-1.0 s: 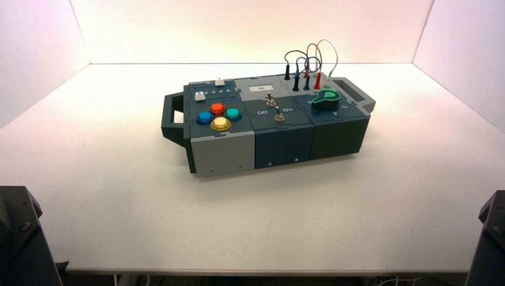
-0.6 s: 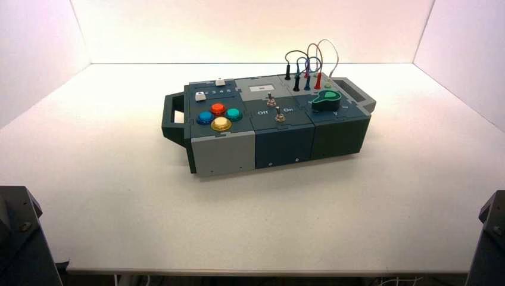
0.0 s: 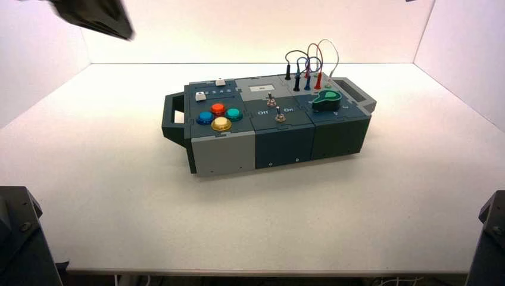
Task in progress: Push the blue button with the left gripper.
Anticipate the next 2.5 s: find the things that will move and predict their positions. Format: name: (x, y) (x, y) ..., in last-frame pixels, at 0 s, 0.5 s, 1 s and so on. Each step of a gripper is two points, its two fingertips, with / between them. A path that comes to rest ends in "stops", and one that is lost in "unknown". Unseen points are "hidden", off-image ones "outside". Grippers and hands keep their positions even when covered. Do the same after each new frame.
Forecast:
robot's left gripper: (117, 31)/(117, 31) (179, 79)/(179, 79) (198, 99)/(198, 99) (202, 114)/(202, 114) (204, 118)/(204, 118) (207, 106)/(207, 106)

